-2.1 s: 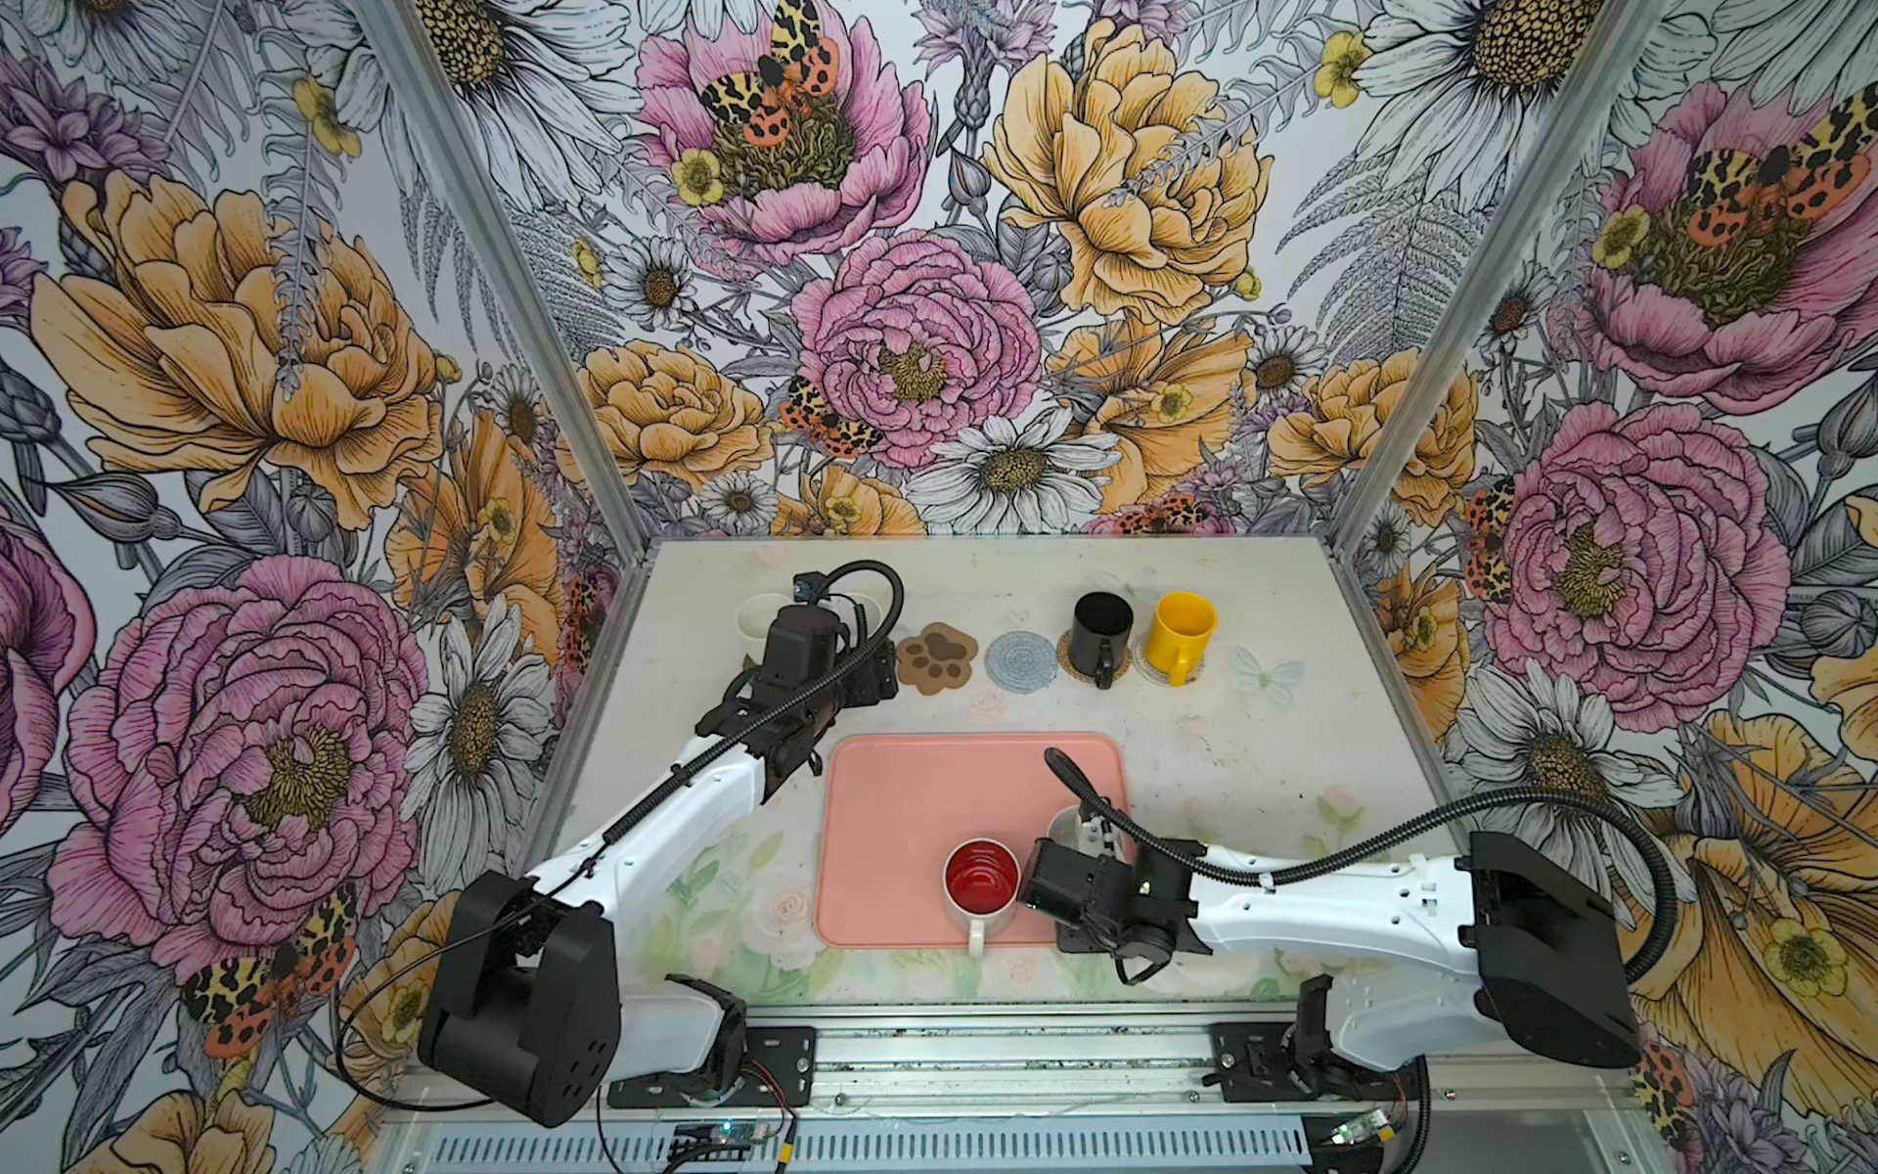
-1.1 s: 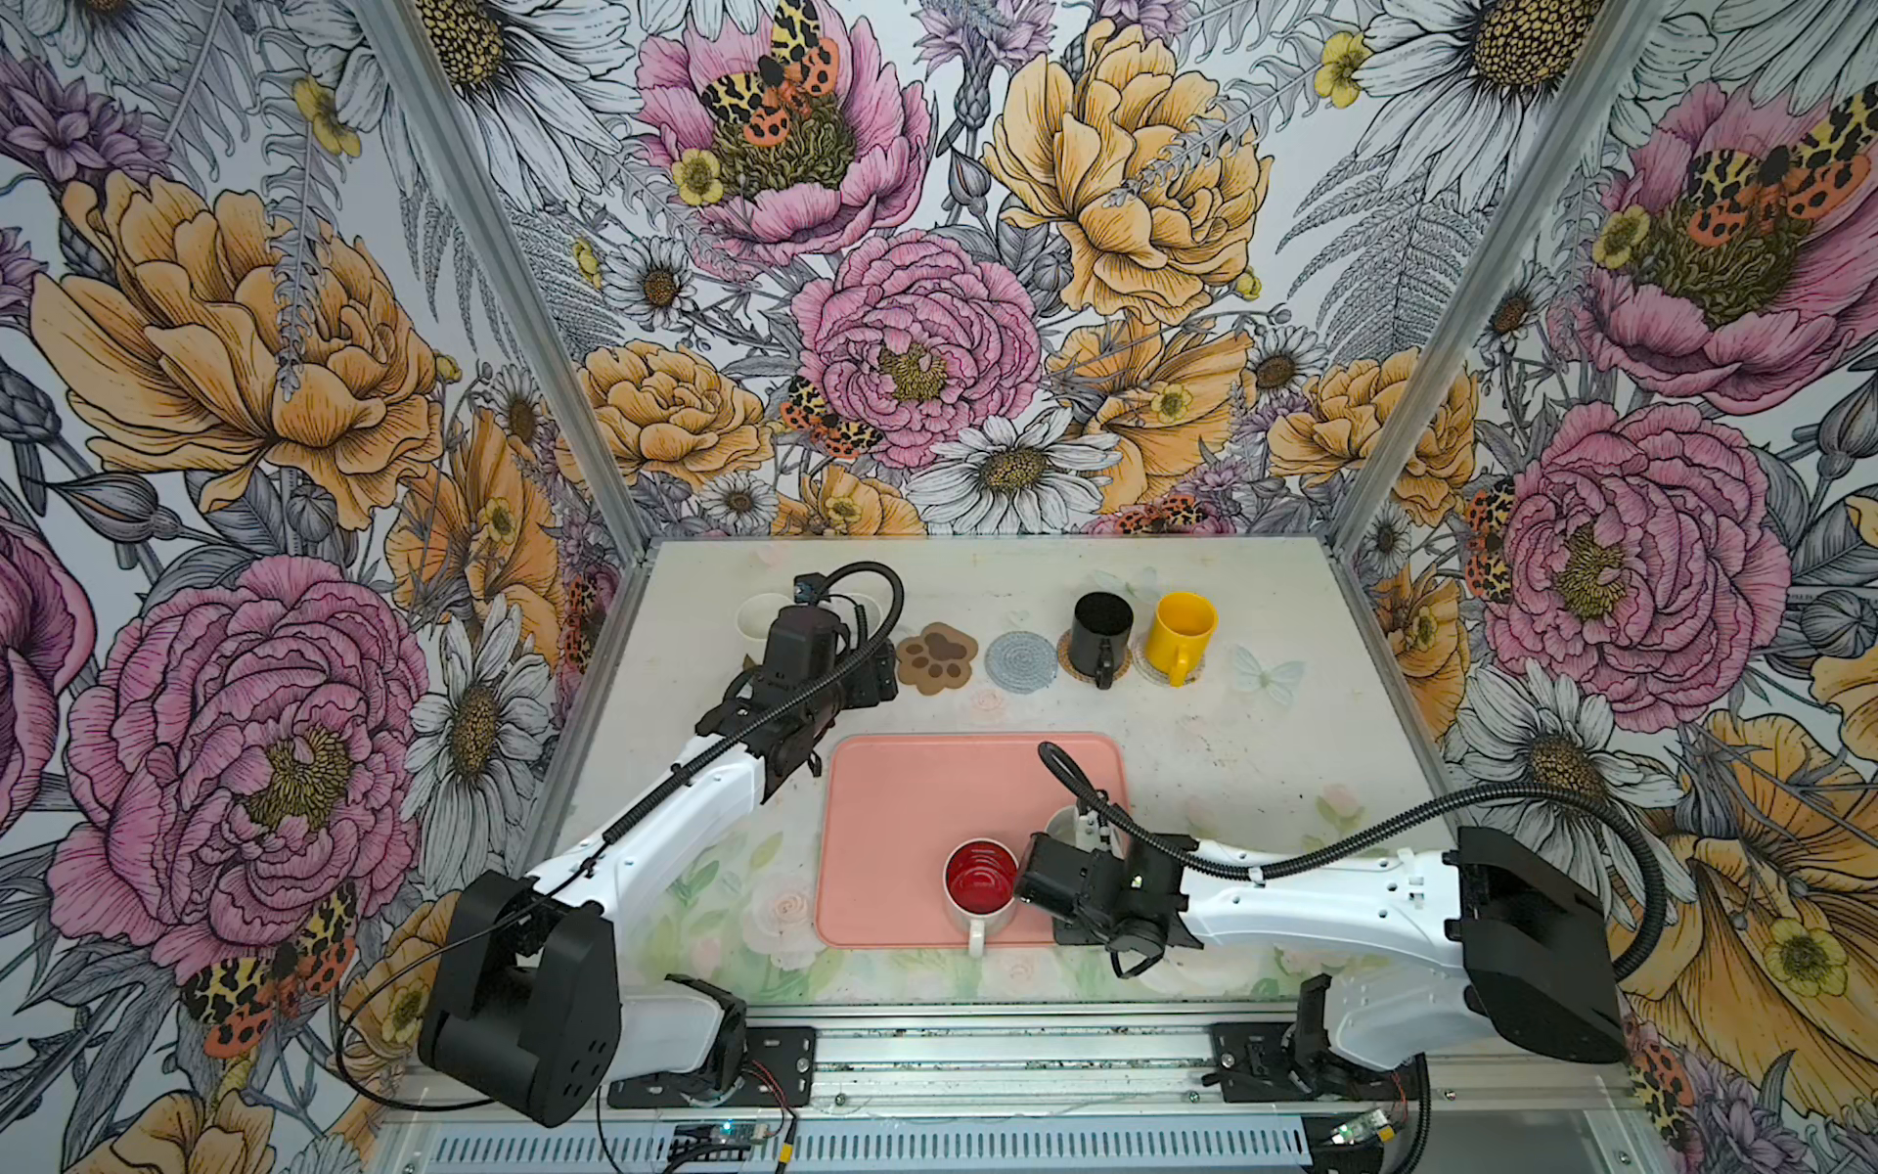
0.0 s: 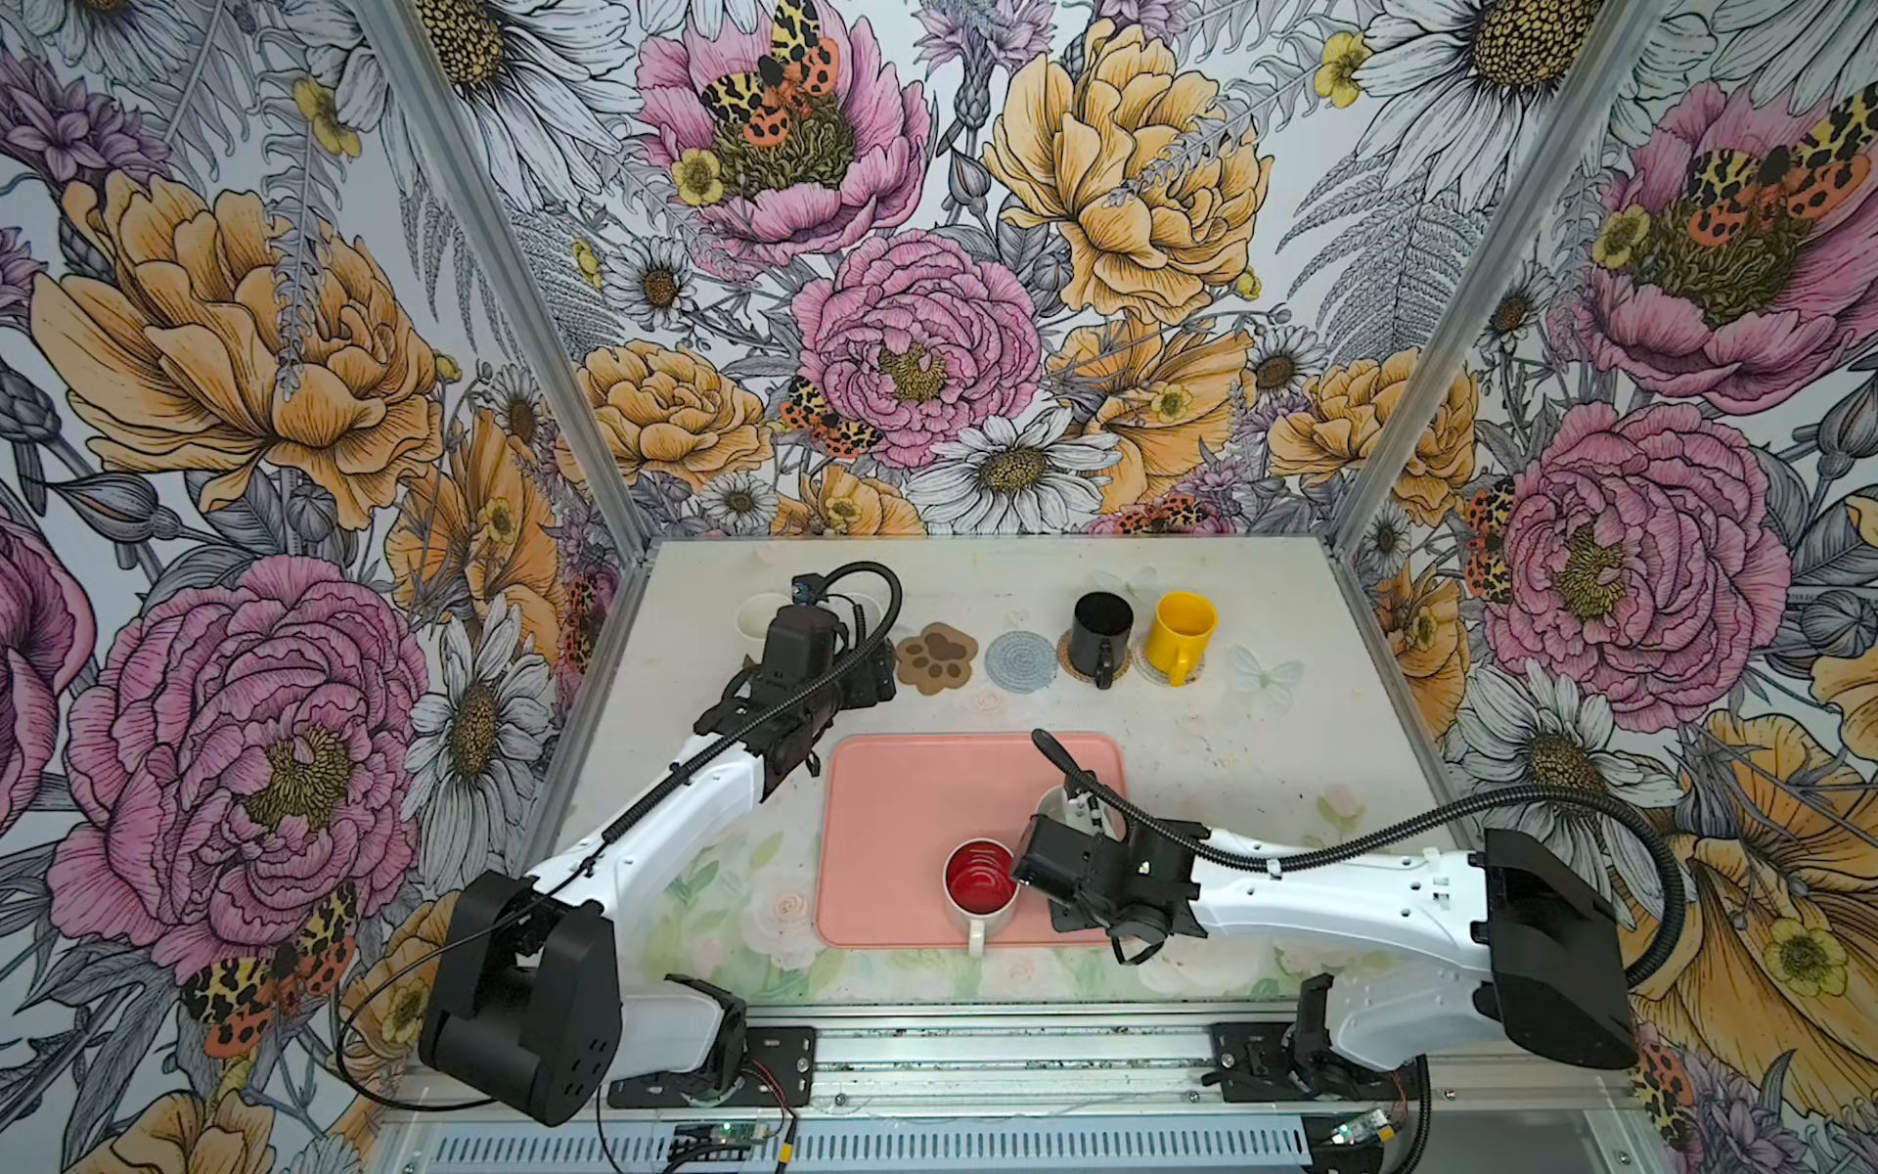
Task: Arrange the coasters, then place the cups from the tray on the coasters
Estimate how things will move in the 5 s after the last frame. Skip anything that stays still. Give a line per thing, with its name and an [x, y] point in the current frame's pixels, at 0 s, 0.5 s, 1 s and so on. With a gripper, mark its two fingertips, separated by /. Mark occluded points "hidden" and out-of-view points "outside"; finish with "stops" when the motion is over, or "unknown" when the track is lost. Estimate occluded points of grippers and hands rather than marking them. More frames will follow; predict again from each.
lavender mug with white interior: [1074, 828] [1069, 794] [1045, 729] [1021, 671] [1014, 647] stops
right gripper: [1068, 875]/[1080, 869] [1066, 836]/[1077, 830] [1042, 762]/[1054, 756] [1023, 698]/[1035, 692] [1016, 666]/[1028, 662] [1013, 656]/[1025, 653] [1012, 657]/[1024, 654] [1013, 658]/[1024, 655] stops

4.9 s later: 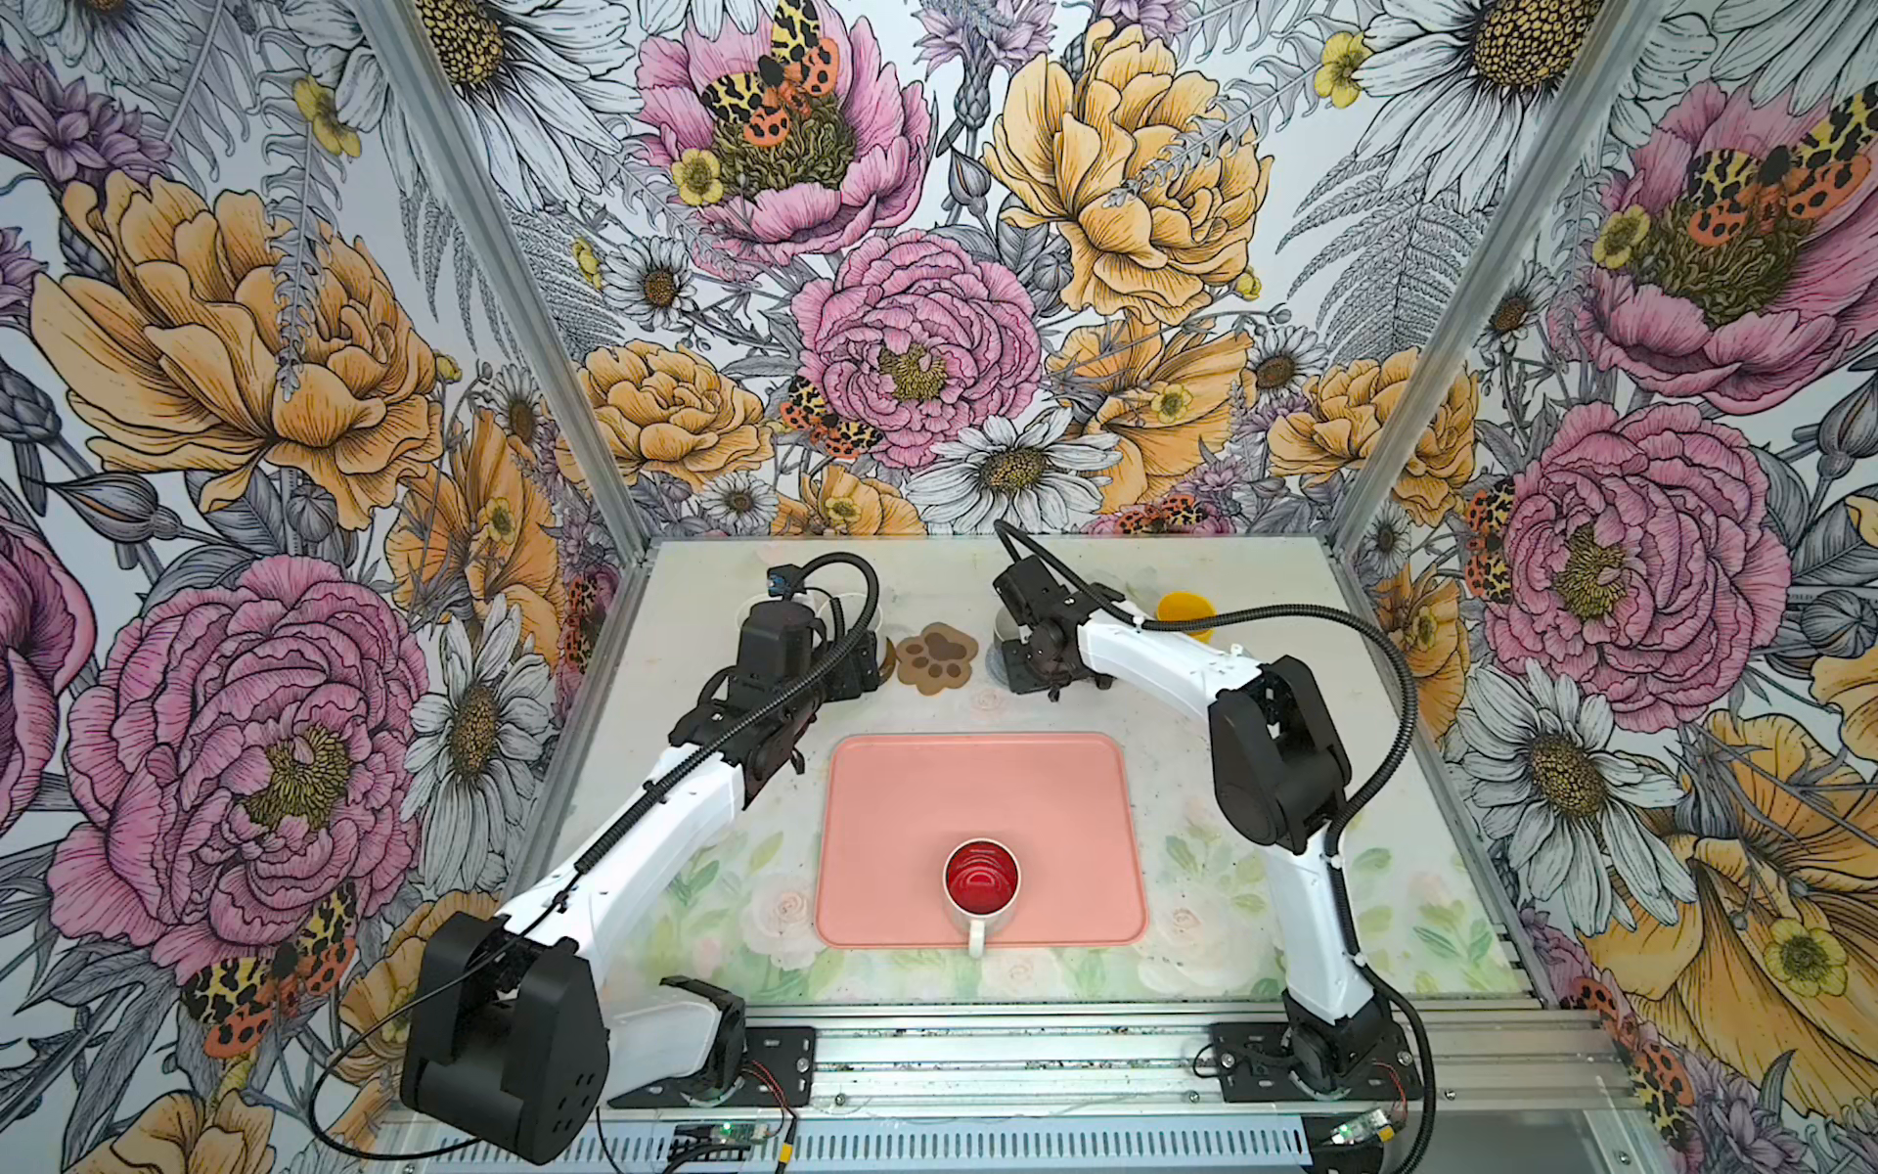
left gripper: [830, 643]/[874, 652] [828, 643]/[872, 652] [827, 643]/[872, 652] [827, 643]/[872, 652] [827, 643]/[872, 652] [827, 643]/[872, 652] [827, 643]/[872, 652] [829, 646]/[872, 655] [862, 680]/[902, 693] [913, 757]/[948, 778] [921, 831]/[948, 858]
right gripper: [1021, 669]/[1033, 666] [1021, 671]/[1033, 668] [1021, 672]/[1033, 669] [1021, 672]/[1033, 669] [1020, 672]/[1034, 668] [1013, 671]/[1042, 664] [1011, 660]/[1051, 652] [1045, 636]/[1086, 627] [1079, 640]/[1119, 627] [1090, 669]/[1128, 653] [1103, 676]/[1139, 657]

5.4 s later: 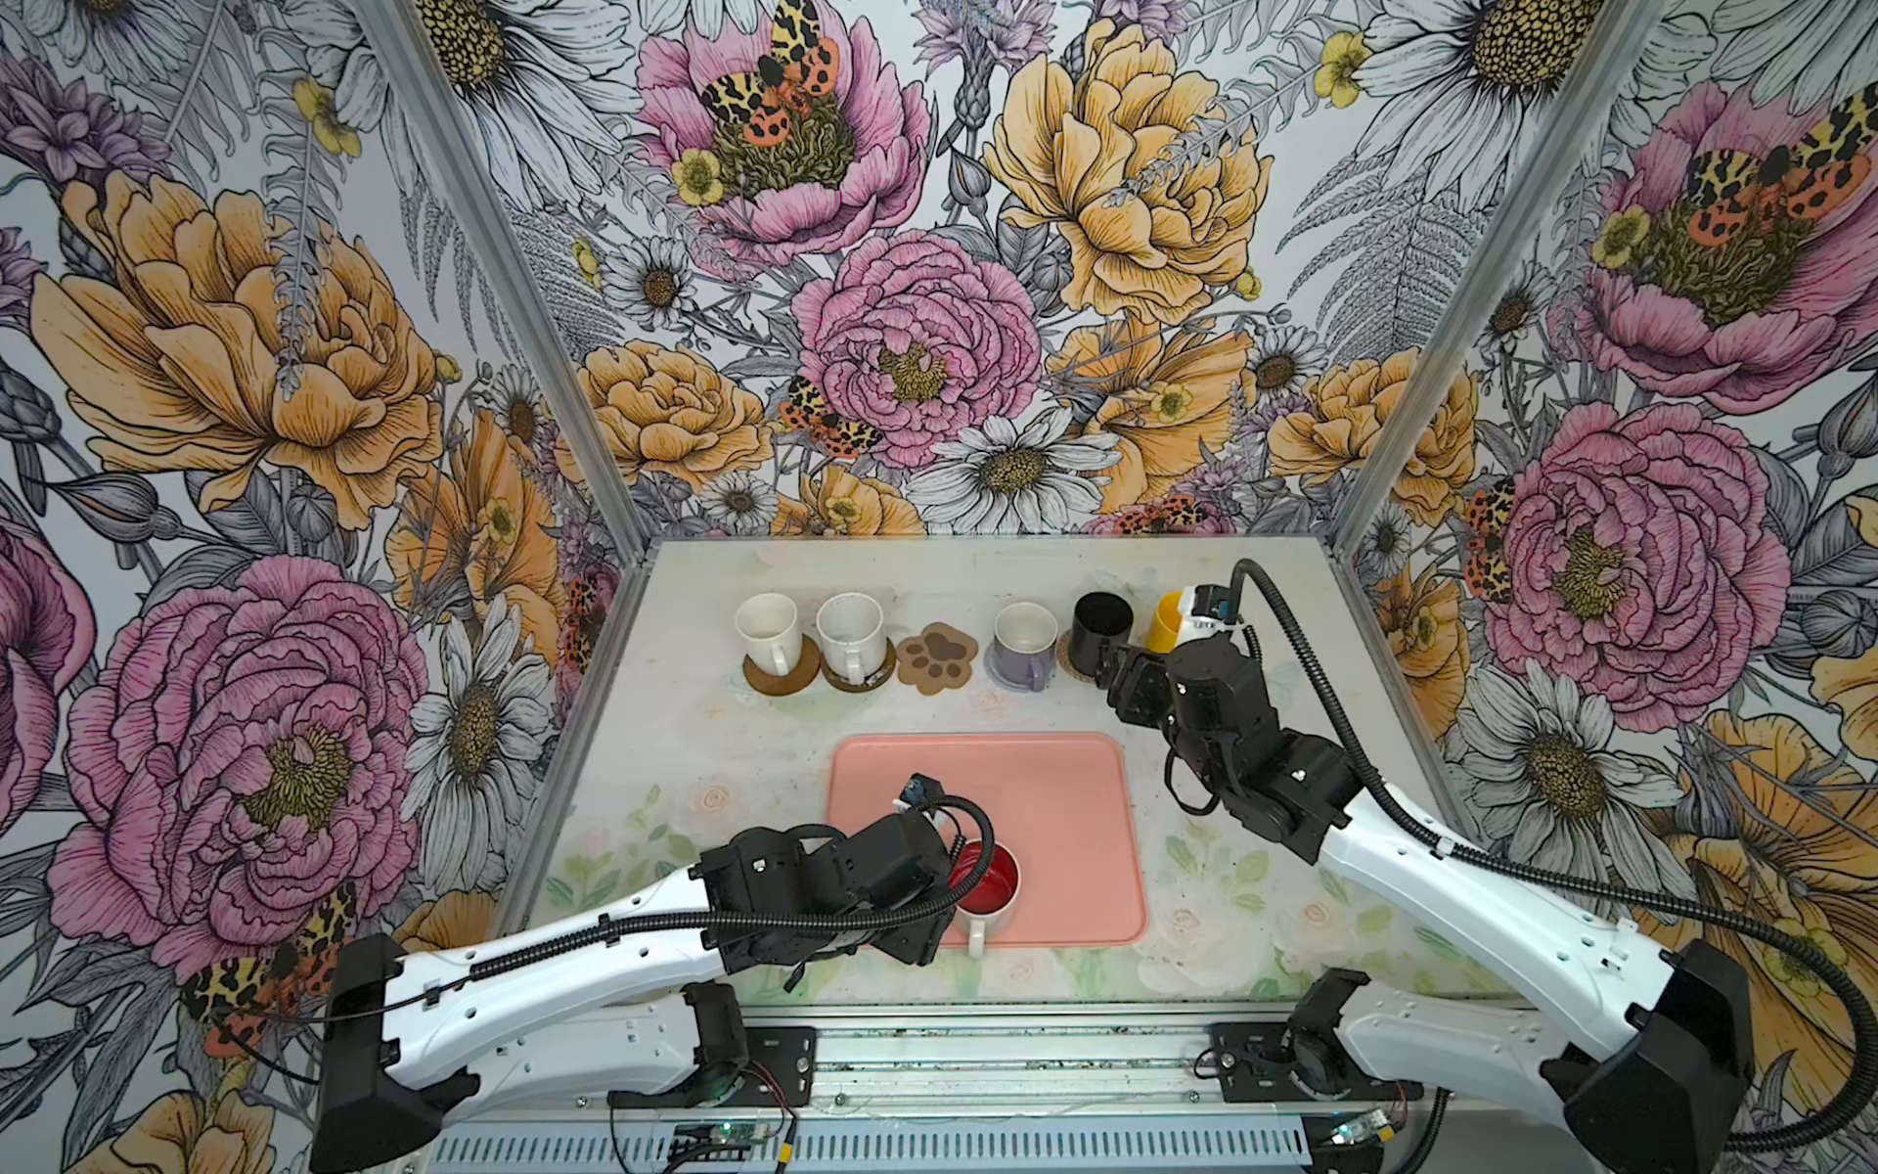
left gripper: [927, 889]/[948, 922] [947, 903]/[962, 938] [959, 909]/[980, 942] [964, 912]/[991, 942] [965, 913]/[995, 942] [963, 910]/[994, 937] [958, 905]/[991, 927] [957, 901]/[989, 923] [958, 902]/[990, 925] stops

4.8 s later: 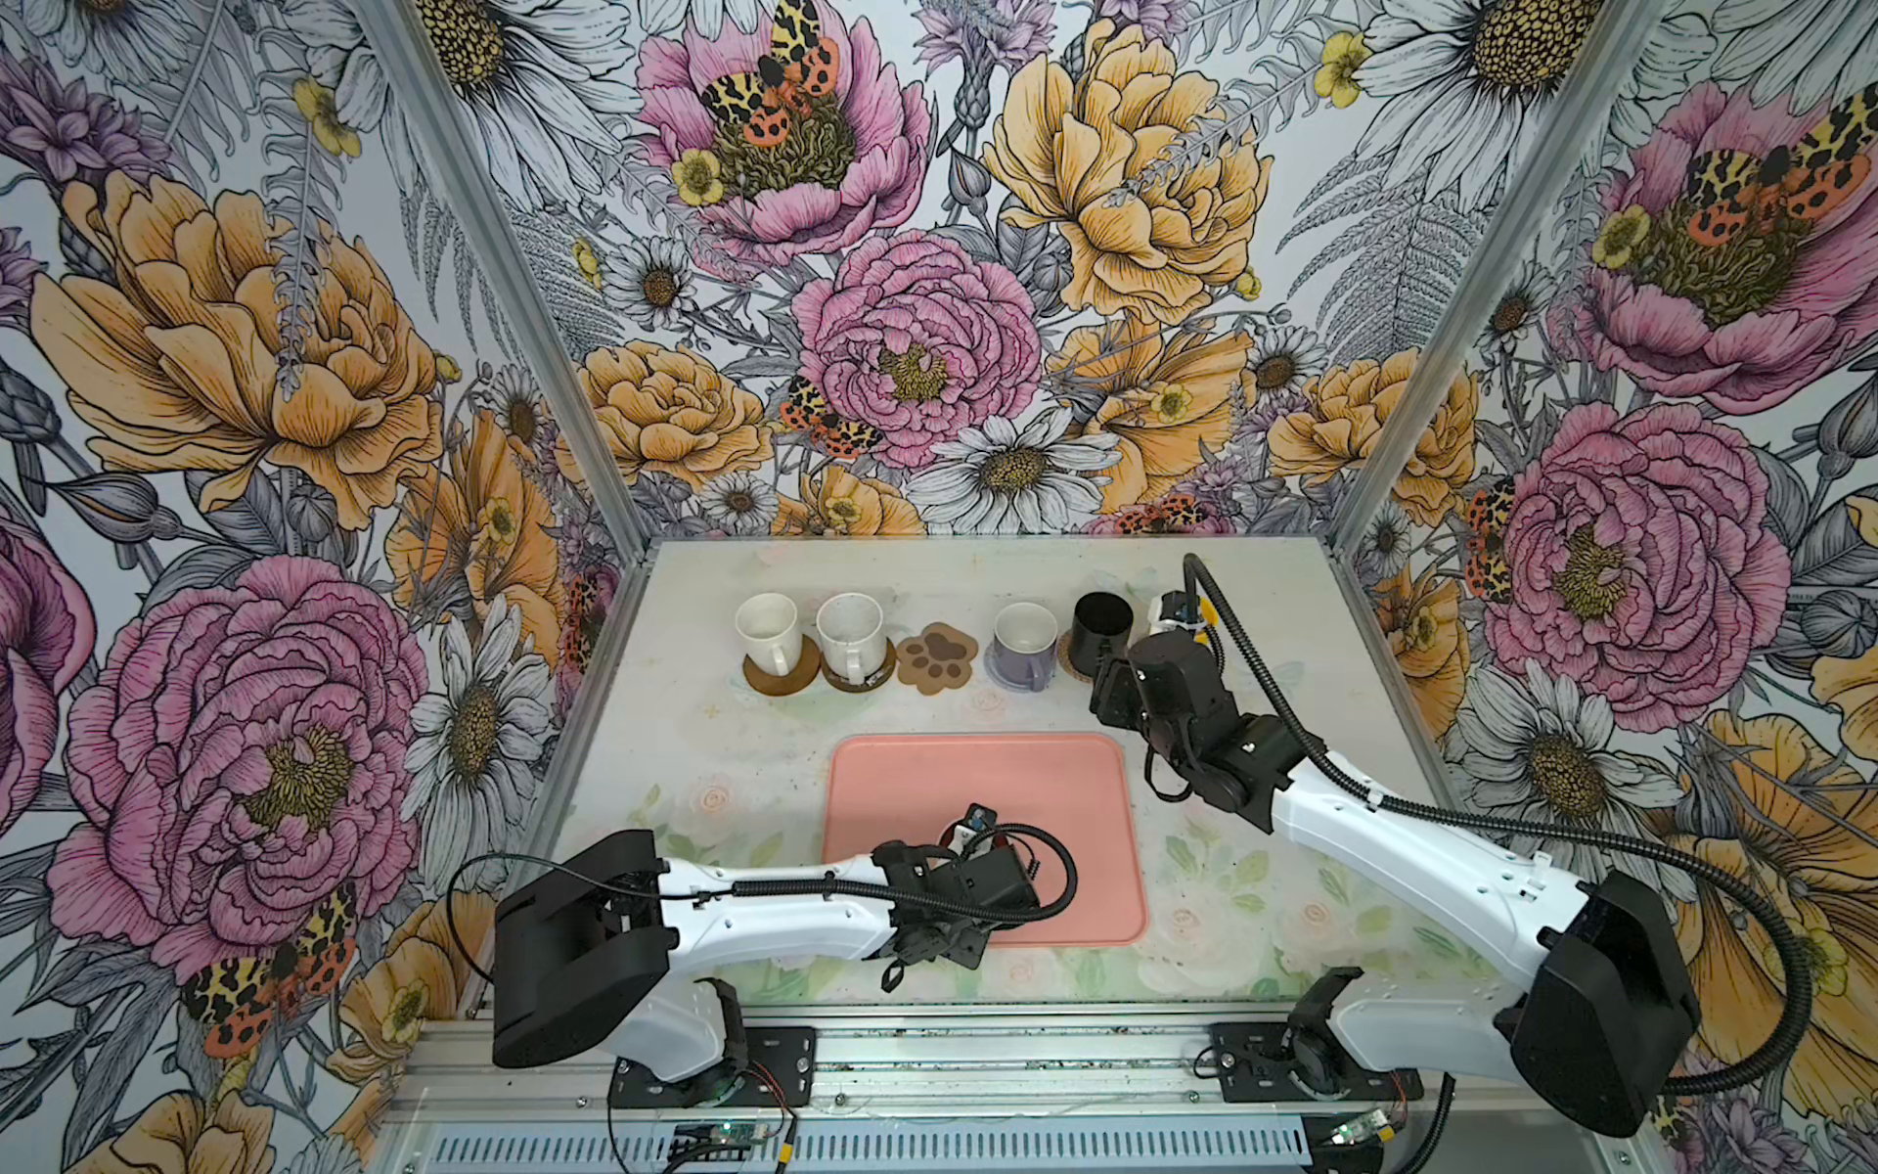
white mug with red interior: hidden hidden hidden hidden [983, 865] [982, 855] [976, 829] [968, 801] [957, 740] [948, 684] [944, 659]
left gripper: [965, 910]/[992, 927] [971, 916]/[988, 924] [971, 916]/[983, 922] [972, 915]/[984, 920] [974, 909]/[985, 915] [970, 898]/[982, 904] [963, 868]/[975, 874] [954, 836]/[965, 842] [945, 775]/[957, 781] [939, 716]/[951, 719] [938, 687]/[950, 690]

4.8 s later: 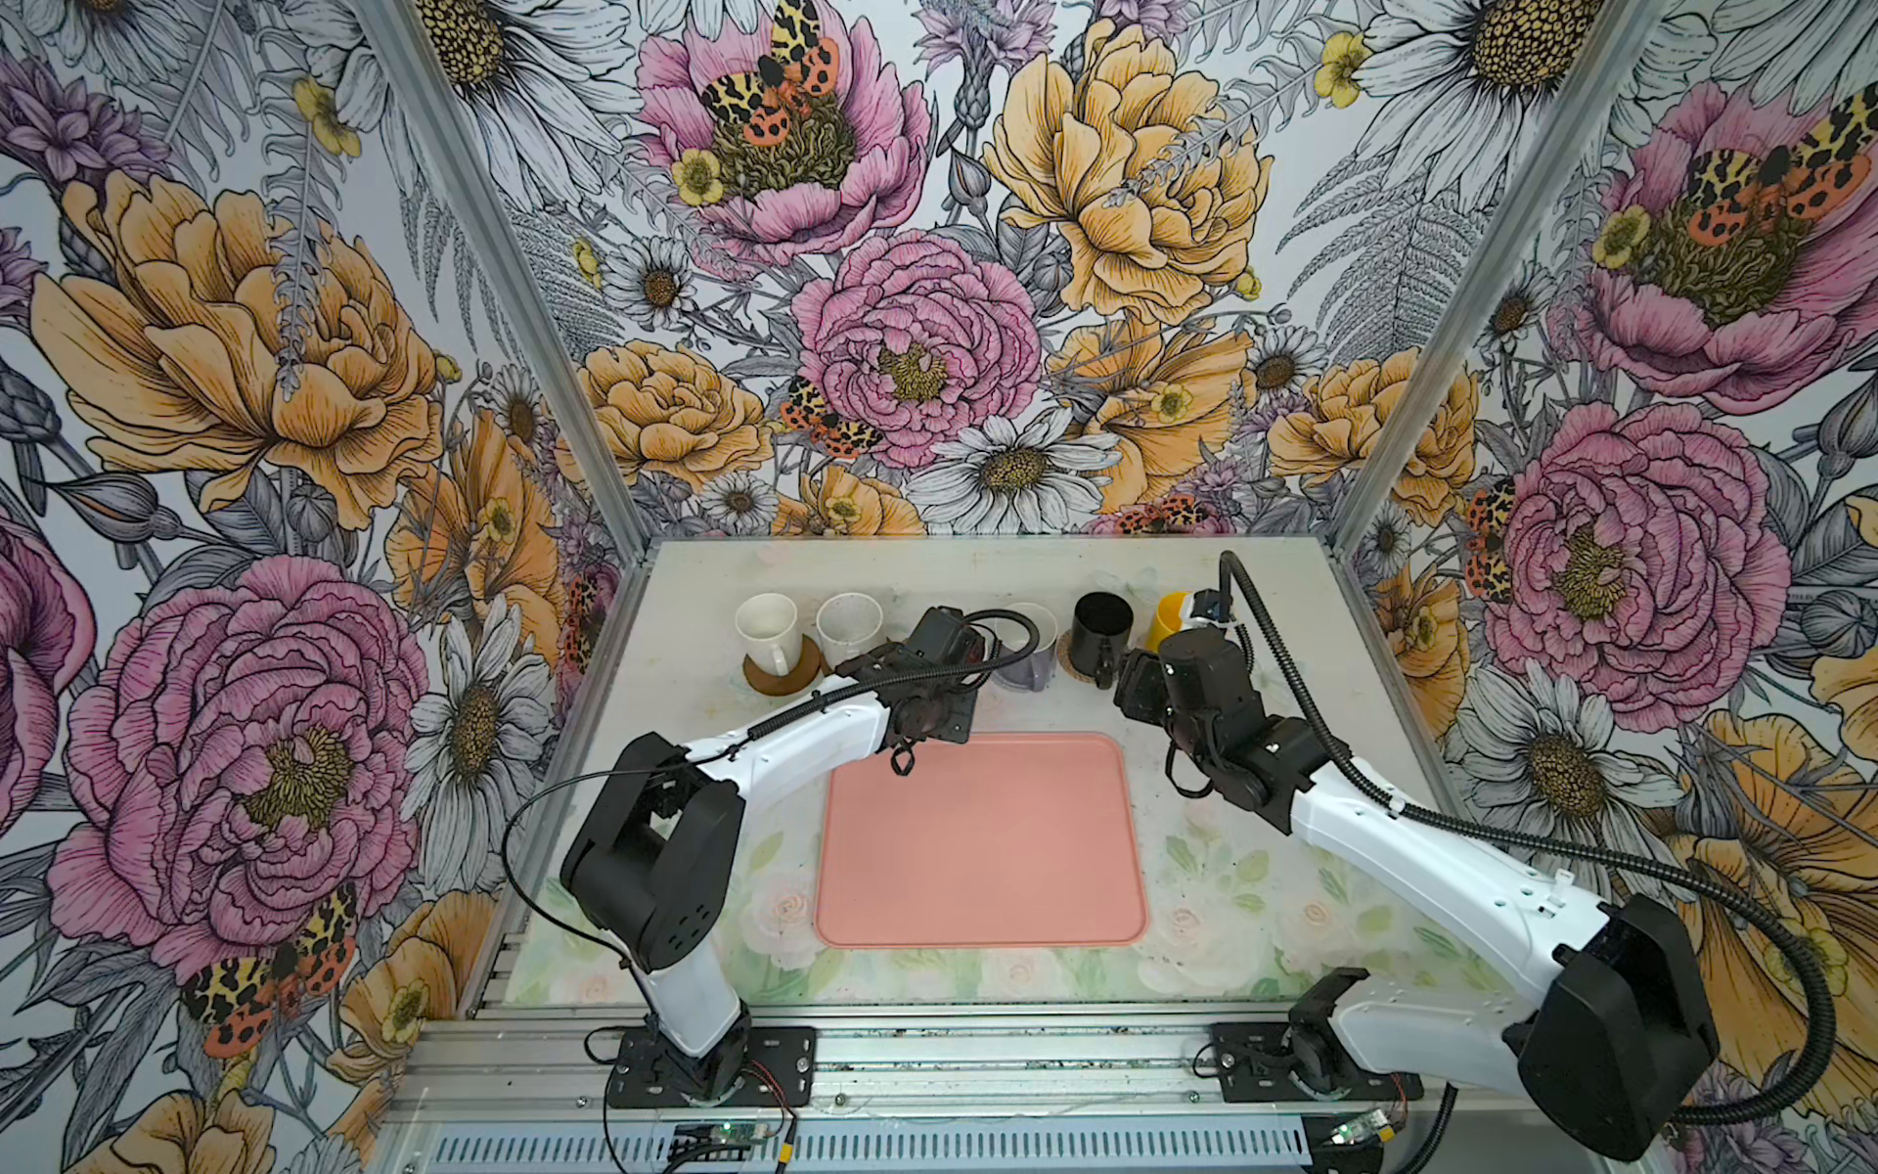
left gripper: [939, 696]/[951, 699] [936, 675]/[948, 678] stops

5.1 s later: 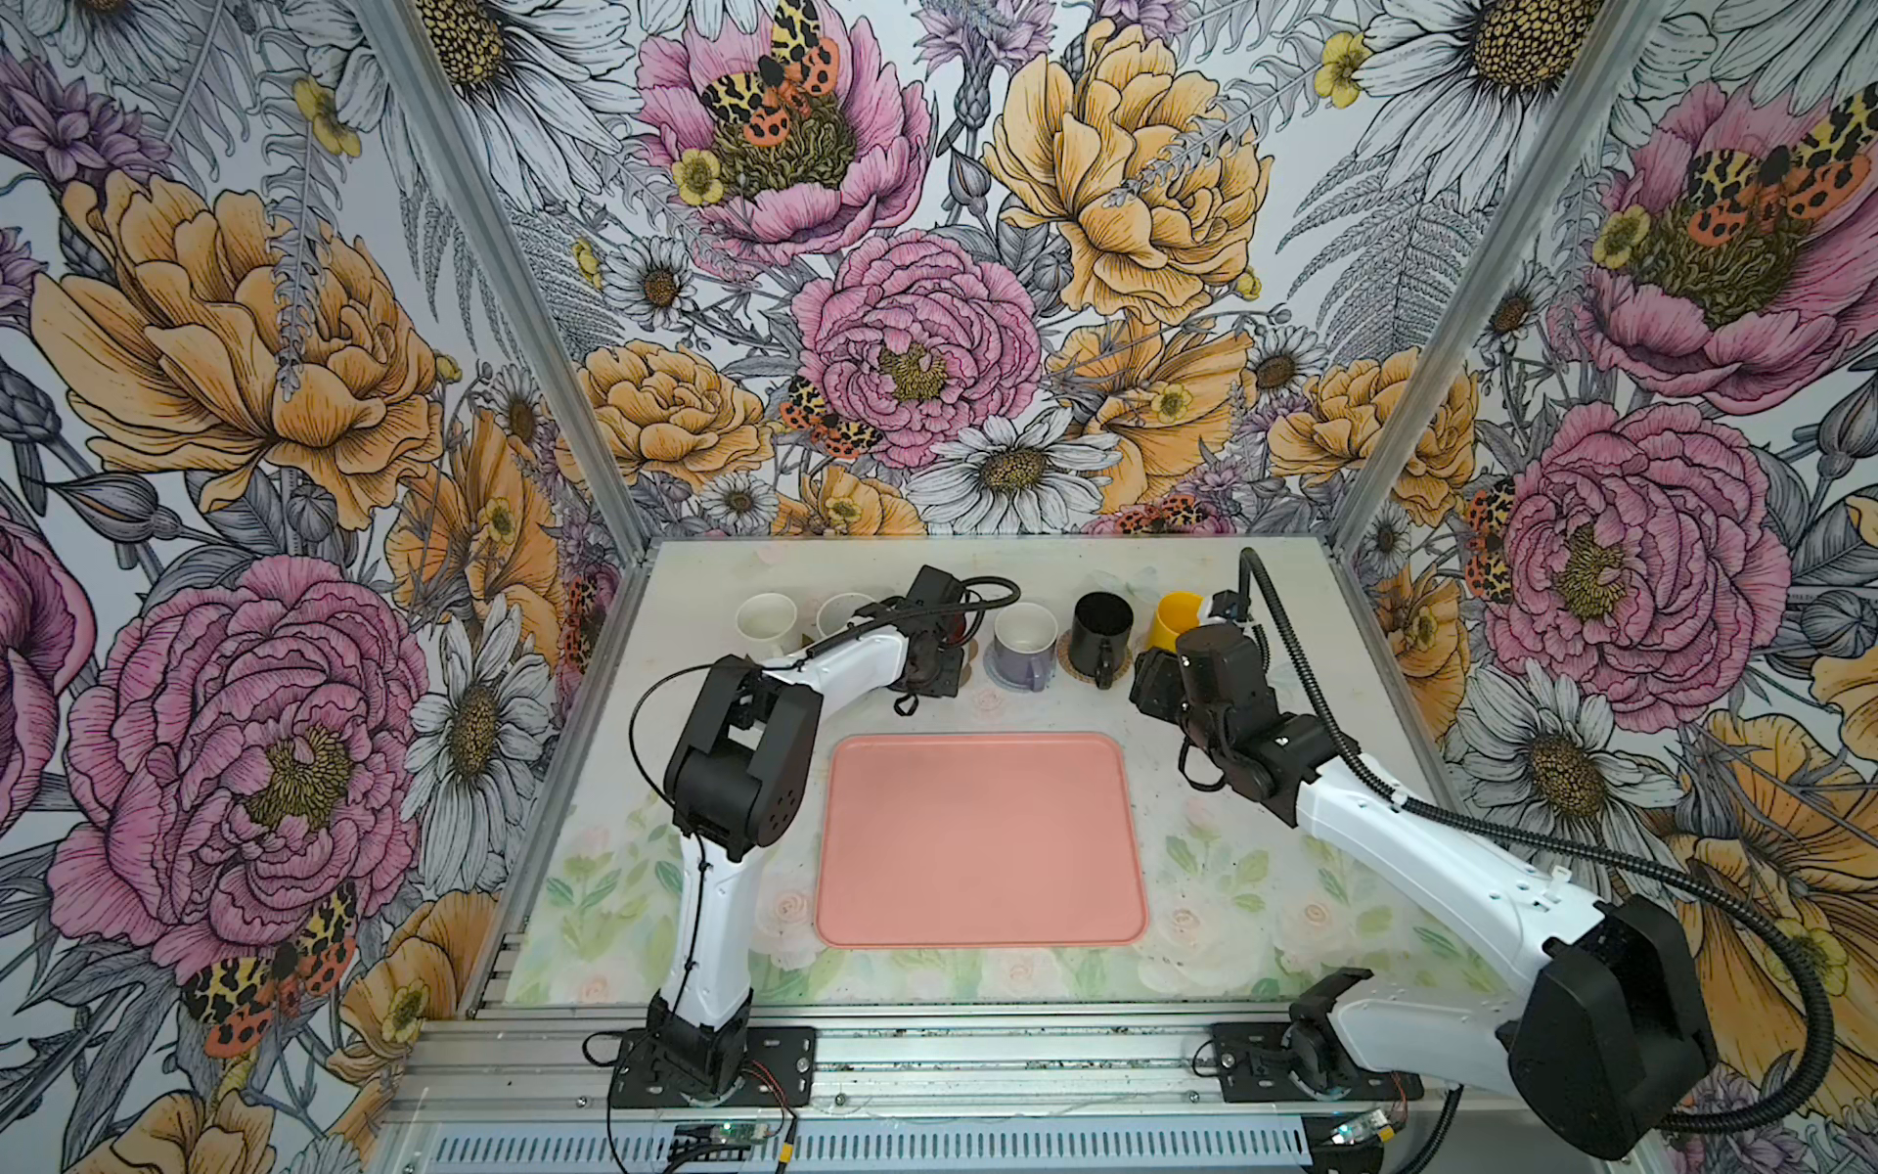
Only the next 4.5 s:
left gripper: [927, 663]/[939, 666] [924, 663]/[945, 666] [916, 660]/[954, 666] [919, 651]/[960, 657] [923, 642]/[967, 648] [916, 631]/[959, 637] [857, 649]/[898, 657] [801, 684]/[842, 693] [729, 701]/[796, 709] [663, 716]/[766, 704]
right gripper: [1136, 684]/[1171, 663] [1136, 684]/[1171, 663] [1136, 684]/[1171, 663] [1136, 689]/[1171, 666] [1136, 694]/[1171, 668] [1136, 696]/[1171, 669] [1124, 699]/[1153, 663] [1124, 701]/[1153, 666] [1151, 730]/[1170, 688] [1191, 760]/[1206, 713]

